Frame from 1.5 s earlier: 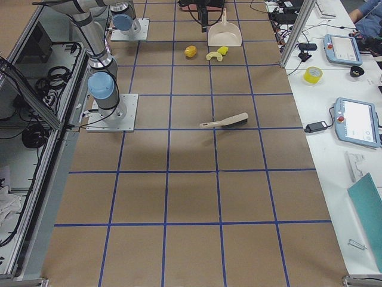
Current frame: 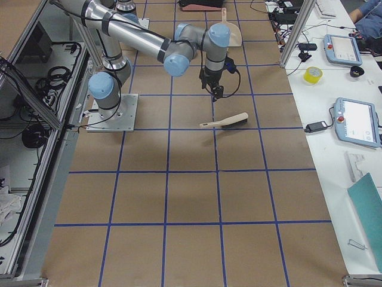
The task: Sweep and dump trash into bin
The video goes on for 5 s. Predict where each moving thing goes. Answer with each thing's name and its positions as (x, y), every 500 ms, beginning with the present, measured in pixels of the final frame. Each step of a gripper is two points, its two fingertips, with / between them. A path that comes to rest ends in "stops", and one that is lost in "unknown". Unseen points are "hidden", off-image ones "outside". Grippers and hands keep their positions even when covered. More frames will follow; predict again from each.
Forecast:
beige hand brush: (227, 121) (227, 121) (227, 121) (227, 121) (225, 115) (220, 97) (216, 80) (213, 65) (216, 55) (219, 46) (217, 42)
pale curved peel: hidden hidden hidden (214, 56) (214, 56) (214, 56) (214, 56) (215, 54) (219, 49) (223, 44) (219, 40)
yellow sponge piece: hidden hidden hidden (223, 50) (223, 50) (223, 50) (223, 50) (224, 49) (229, 46) (233, 42) (230, 39)
robot's left gripper: outside outside outside (230, 1)/(218, 3) (231, 6)/(219, 7) (230, 12)/(218, 13) (229, 15)/(218, 16) (229, 19)/(218, 19) (226, 20)/(218, 20) (224, 21)/(220, 21) (224, 22)/(219, 22)
robot's right gripper: (204, 85)/(214, 98) (202, 111)/(213, 122) (202, 118)/(211, 128) (202, 123)/(208, 130) (205, 125)/(208, 129) (209, 111)/(212, 114) (202, 79)/(202, 82) (190, 56)/(189, 59) (194, 46)/(193, 48) (202, 35)/(201, 38) (205, 26)/(204, 29)

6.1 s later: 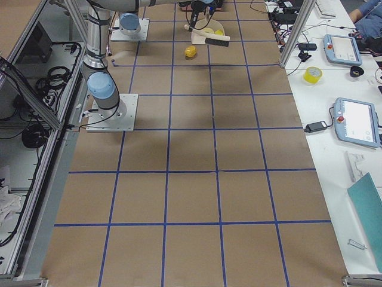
beige hand brush: (211, 37) (200, 45) (188, 52) (182, 57) (179, 57) (178, 56) (179, 53) (184, 50) (187, 42) (188, 40) (196, 47)
beige dustpan: (208, 31) (201, 32) (195, 33) (192, 34) (192, 34) (192, 34) (192, 34) (192, 34) (192, 34) (193, 34) (195, 33)
orange-yellow lump: (190, 51) (190, 51) (190, 51) (190, 51) (190, 51) (190, 51) (191, 50) (193, 47) (193, 39) (193, 36) hidden
pale curved peel: (207, 32) (200, 33) (193, 35) (190, 36) (190, 36) (190, 36) (190, 36) (190, 36) (189, 35) (189, 35) hidden
yellow sponge piece: (218, 33) (212, 35) (206, 37) (202, 38) (202, 38) (202, 38) (202, 38) (202, 38) (202, 38) (203, 38) hidden
robot's left gripper: (210, 17)/(205, 17) (198, 19)/(193, 18) (193, 20)/(188, 20) stops
robot's right gripper: (191, 29)/(191, 31) (175, 37)/(174, 39) (167, 43)/(166, 45) (162, 46)/(161, 48) (160, 45)/(158, 47) (159, 45)/(157, 47) (162, 44)/(160, 46) (164, 43)/(164, 46) (169, 37)/(169, 40) (169, 36)/(170, 39) (172, 40)/(173, 43)

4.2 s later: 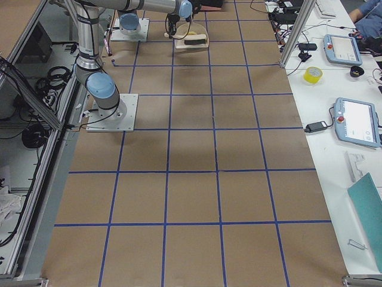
beige hand brush: (189, 39) (188, 41) (201, 51) (214, 65) (221, 91) (228, 117) (229, 121) stops
beige dustpan: (192, 34) (193, 35) (197, 32) (199, 29) hidden hidden hidden hidden hidden hidden hidden
robot's left gripper: (192, 20)/(188, 20) (192, 22)/(188, 22) (193, 22)/(189, 22) (196, 14)/(192, 15) outside outside outside outside outside outside outside
robot's right gripper: (170, 35)/(170, 38) (169, 38)/(169, 40) (177, 43)/(177, 45) (194, 58)/(194, 61) (205, 89)/(205, 92) (205, 111)/(206, 115) (206, 116)/(206, 120) (208, 115)/(208, 122) (210, 108)/(211, 122) (214, 91)/(216, 105) (217, 62)/(220, 75)

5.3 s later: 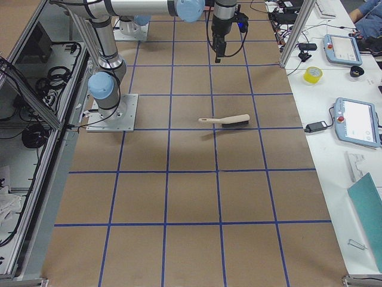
beige dustpan: hidden hidden (225, 8) (225, 19) (225, 29) (225, 34) stops
robot's left gripper: outside outside outside (228, 13)/(224, 13) (228, 19)/(223, 19) (227, 22)/(223, 21) (228, 22)/(222, 22) (233, 14)/(221, 15) (229, 3)/(218, 7) outside outside
robot's right gripper: (212, 44)/(214, 56) (197, 37)/(197, 49) stops

